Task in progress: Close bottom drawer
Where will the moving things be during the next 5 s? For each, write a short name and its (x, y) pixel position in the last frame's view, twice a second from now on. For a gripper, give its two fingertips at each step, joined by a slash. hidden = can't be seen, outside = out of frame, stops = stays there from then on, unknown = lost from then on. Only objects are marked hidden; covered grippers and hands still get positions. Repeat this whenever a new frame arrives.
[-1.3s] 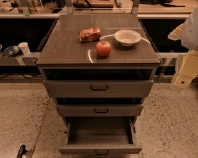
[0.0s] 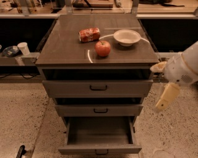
white gripper with yellow fingers: (151, 69)/(157, 110) (143, 82)/(147, 123) (135, 95)/(137, 136) (128, 108)/(128, 148) (120, 122)/(123, 157) (120, 121)/(122, 157) (122, 120)/(121, 157) (128, 128)/(127, 157) (129, 142)/(129, 157) (126, 151)/(126, 153) (125, 154)/(125, 156)

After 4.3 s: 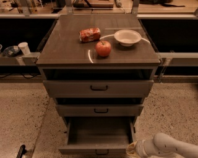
grey drawer with black handle: (101, 136) (101, 136) (101, 136) (101, 136) (100, 135) (100, 133) (100, 131) (100, 131) (100, 129) (100, 126) (100, 125)
white gripper with yellow fingers: (127, 149)/(127, 152) (125, 153)/(125, 155) (124, 153)/(124, 156) (122, 153)/(122, 156) (121, 152)/(121, 154) (118, 148)/(118, 151) (117, 147)/(117, 150) (118, 146)/(118, 151) (119, 140)/(120, 156) (119, 136)/(121, 157) (114, 138)/(115, 152)

